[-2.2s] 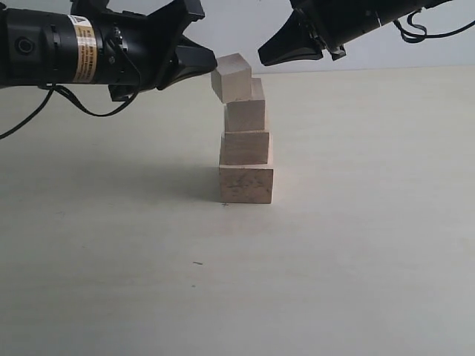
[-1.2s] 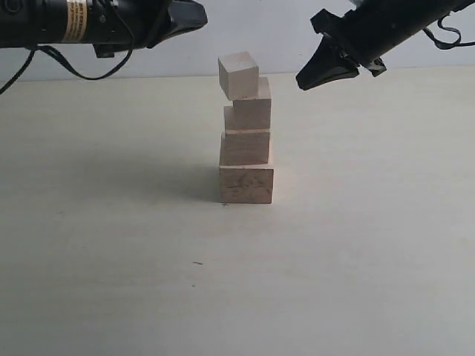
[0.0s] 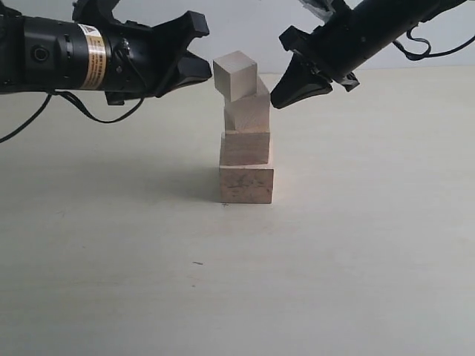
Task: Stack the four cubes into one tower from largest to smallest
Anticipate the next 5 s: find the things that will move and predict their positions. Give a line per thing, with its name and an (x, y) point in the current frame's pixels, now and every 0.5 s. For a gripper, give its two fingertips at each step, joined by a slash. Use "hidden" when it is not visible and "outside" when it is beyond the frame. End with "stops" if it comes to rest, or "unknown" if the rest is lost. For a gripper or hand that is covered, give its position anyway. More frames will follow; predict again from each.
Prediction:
robot's left gripper: (209, 69)/(210, 69) (211, 89)/(212, 89) (223, 94)/(223, 94) (226, 94)/(226, 94) (220, 94)/(220, 93) (208, 64)/(209, 64) (221, 55)/(221, 55) (224, 37)/(224, 37) (232, 54)/(232, 54) (240, 38)/(241, 37) (255, 36)/(256, 36)
robot's right gripper: (272, 106)/(272, 106) (270, 110)/(270, 110) (269, 113)/(269, 113) (270, 115)/(270, 115) (271, 119)/(271, 119) (273, 81)/(274, 81) (272, 73)/(272, 73) (263, 69)/(263, 69) stops

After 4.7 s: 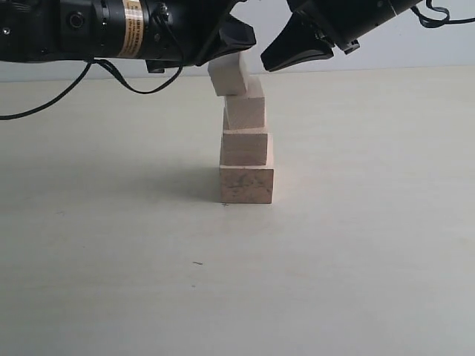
smallest pale wooden cube: (228, 73) (234, 73) (234, 73) (239, 74) (243, 74) (243, 74) (243, 74) (244, 74) stops
robot's left gripper: (254, 36)/(254, 36) (234, 7)/(234, 7) (203, 48)/(203, 48) (224, 64)/(224, 64) (228, 65)/(228, 65) (226, 64)/(226, 64) (226, 64)/(226, 64) (230, 71)/(230, 71) (231, 67)/(232, 66) (207, 56)/(207, 56) (207, 55)/(208, 55)
robot's right gripper: (262, 66)/(262, 66) (262, 64)/(263, 64) (262, 64)/(262, 64) (262, 64)/(262, 64) (262, 64)/(262, 64) (263, 61)/(263, 61) (305, 39)/(306, 39) (306, 42)/(307, 42) (305, 54)/(305, 54) (272, 71)/(272, 71) (266, 73)/(266, 73)

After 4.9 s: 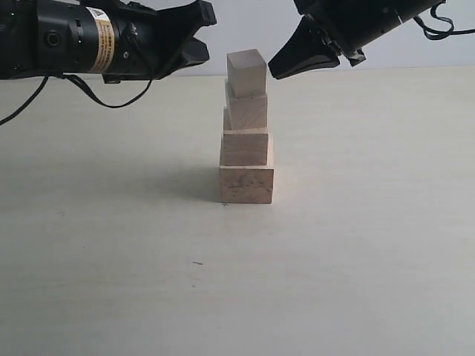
robot's left gripper: (206, 52)/(206, 52) (209, 56)/(209, 55) (205, 55)/(206, 55) outside outside outside outside outside outside outside outside
robot's right gripper: (270, 75)/(270, 75) (263, 80)/(263, 80) (262, 80)/(262, 80) (340, 29)/(340, 29) outside/(468, 0) outside outside outside outside outside outside

